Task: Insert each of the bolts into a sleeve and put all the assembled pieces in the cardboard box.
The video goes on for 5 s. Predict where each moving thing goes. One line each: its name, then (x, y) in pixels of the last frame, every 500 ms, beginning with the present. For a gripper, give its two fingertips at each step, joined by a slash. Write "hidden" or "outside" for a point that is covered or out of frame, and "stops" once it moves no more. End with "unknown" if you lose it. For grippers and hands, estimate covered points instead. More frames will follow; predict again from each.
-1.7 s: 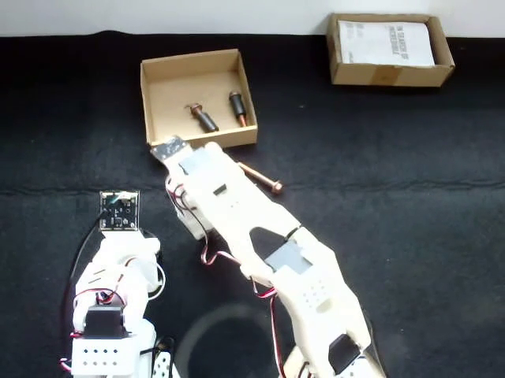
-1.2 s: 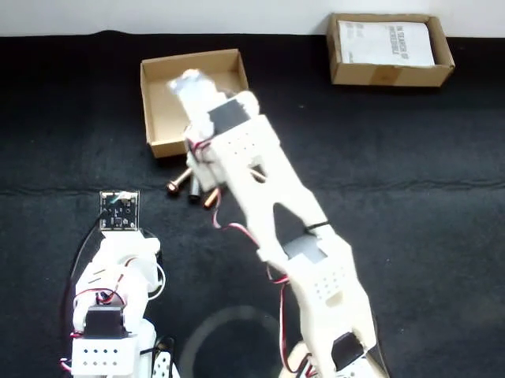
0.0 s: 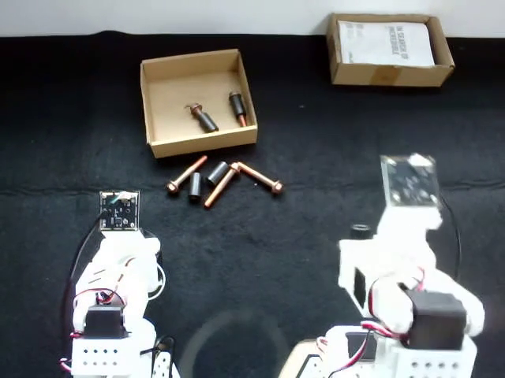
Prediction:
left gripper: (142, 231)/(148, 232) (143, 232)/(150, 233) (145, 234)/(151, 235) (168, 198)/(174, 201) (200, 161)/(208, 168) (229, 159)/(241, 173) (242, 165)/(244, 183) (249, 170)/(245, 191) (260, 170)/(256, 187) (262, 169)/(259, 183) (264, 167)/(262, 179)
right gripper: (350, 239)/(370, 238) (397, 270)/(412, 276) (443, 302)/(453, 314) (461, 323)/(469, 338) (471, 340)/(477, 356) (473, 346)/(477, 361) (472, 342)/(477, 358) (469, 335)/(476, 350) (469, 335)/(476, 350) (464, 325)/(471, 340) (458, 316)/(467, 330)

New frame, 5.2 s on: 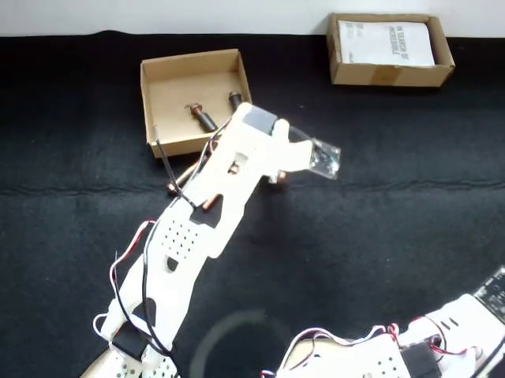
black sleeve: hidden (413, 245) (371, 220) (315, 197) (275, 196) (246, 210) (235, 218) (235, 218) (236, 218) hidden hidden
copper bolt: (263, 171) hidden (190, 113) (169, 105) (162, 144) (179, 167) (196, 165) (212, 169) (225, 174) (232, 180) (239, 186)
left gripper: (265, 167)/(263, 177) (242, 137)/(250, 144) (203, 111)/(215, 115) (162, 93)/(177, 94) (154, 120)/(169, 120) (170, 151)/(187, 152) (188, 160)/(206, 162) (204, 164)/(222, 168) (218, 169)/(236, 173) (225, 174)/(243, 179) (231, 179)/(250, 184)
right gripper: (456, 312)/(465, 326) (413, 253)/(429, 261) (359, 218)/(380, 223) (302, 195)/(325, 197) (261, 196)/(284, 193) (232, 213)/(255, 206) (222, 221)/(244, 212) (223, 221)/(244, 212) (224, 221)/(245, 211) (227, 219)/(249, 209) (231, 216)/(252, 207)

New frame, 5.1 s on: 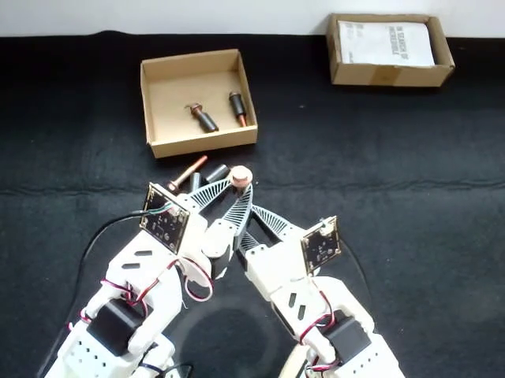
black sleeve: hidden hidden (245, 215) (251, 213) (264, 209) (273, 199) (265, 162) (246, 118) (235, 92) (224, 65) hidden
copper bolt: (240, 187) (243, 197) (245, 209) (251, 211) (264, 207) (273, 196) (265, 160) (246, 117) (235, 91) (224, 65) (221, 99)
left gripper: (233, 180)/(251, 185) (235, 189)/(258, 199) (221, 200)/(253, 215) (186, 206)/(213, 217) (155, 212)/(171, 217) (127, 216)/(133, 216) (112, 214)/(118, 214) (107, 211)/(113, 211) stops
right gripper: (231, 216)/(252, 207) (231, 215)/(254, 207) (232, 214)/(255, 207) (237, 211)/(262, 205) (251, 206)/(275, 202) (260, 196)/(285, 193) (251, 162)/(276, 159) (233, 123)/(257, 118) (224, 97)/(245, 91) (215, 71)/(234, 65) (213, 105)/(230, 97)

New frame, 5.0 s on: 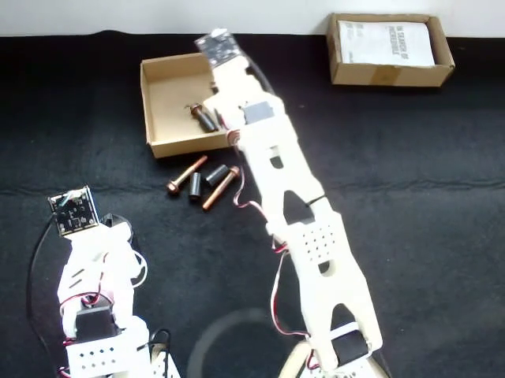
copper bolt: (221, 99) (211, 115) hidden hidden hidden (226, 108) stops
copper bolt: (222, 187) (222, 187) (222, 187) (222, 187) (222, 187) (222, 188) (223, 188) (224, 189) (227, 191) (230, 193) (230, 194)
copper bolt with black sleeve: (204, 118) (204, 120) (192, 126) (187, 129) (187, 129) hidden hidden (187, 129) (187, 129) hidden hidden
right gripper: (213, 105)/(230, 97) (205, 120)/(221, 110) (208, 119)/(235, 105) (213, 126)/(238, 112) (214, 156)/(231, 137) (215, 178)/(225, 156) (214, 183)/(223, 161) (212, 187)/(221, 165) (216, 184)/(222, 167) (217, 165)/(223, 150) (273, 121)/(286, 111)

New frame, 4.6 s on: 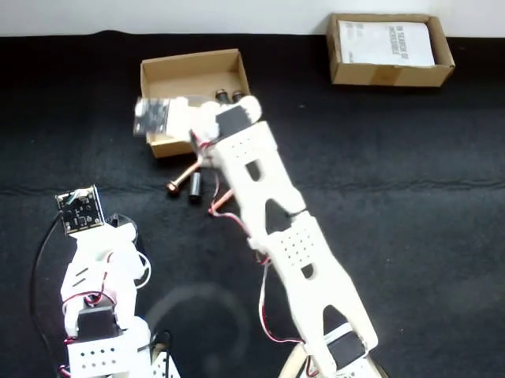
black sleeve: hidden hidden hidden (446, 32) (487, 113) (454, 178) (400, 175) (388, 159) (390, 162) (369, 176) (364, 179)
left gripper: (113, 214)/(119, 214) (114, 214)/(120, 214) (115, 214)/(122, 214) (117, 214)/(123, 214) (117, 214)/(123, 214) (118, 214)/(124, 214) (118, 214)/(124, 214) (122, 214)/(128, 214) (133, 215)/(139, 215) (169, 205)/(175, 205) (211, 194)/(217, 196)
right gripper: (217, 158)/(223, 143) (287, 112)/(302, 103) (357, 66)/(382, 64) (428, 20)/(462, 24) (467, 92)/(503, 99) (435, 159)/(473, 166) (386, 160)/(415, 165) (377, 146)/(402, 149) (381, 150)/(405, 153) (360, 166)/(381, 172) (354, 168)/(375, 173)

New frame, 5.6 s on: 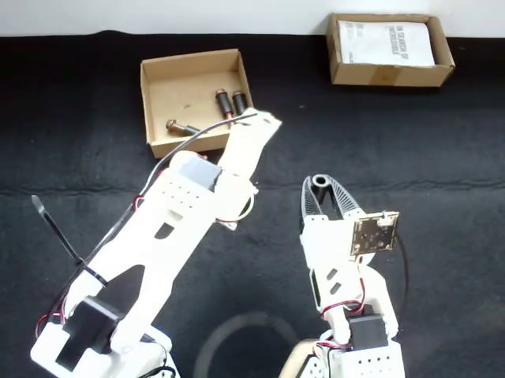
black sleeve: (319, 188) (318, 188) (318, 188) (318, 188) (318, 188) (318, 188) (320, 188) (313, 190) (299, 192) stops
copper bolt: hidden hidden hidden hidden (230, 194) (230, 194) hidden hidden (242, 143) (236, 122) (229, 119)
left gripper: (222, 199)/(228, 203) (220, 202)/(226, 206) (225, 187)/(240, 202) (223, 180)/(245, 199) (219, 168)/(241, 187) (218, 173)/(238, 191) (227, 178)/(240, 189) (235, 167)/(245, 174) (238, 130)/(251, 134) (229, 111)/(247, 113) (221, 109)/(241, 112)
right gripper: (308, 179)/(331, 179) (307, 179)/(330, 179) (307, 179)/(330, 179) (307, 179)/(330, 179) (307, 179)/(330, 179) (307, 179)/(330, 179) (309, 178)/(332, 178) (302, 180)/(325, 179) (286, 184)/(309, 182) stops

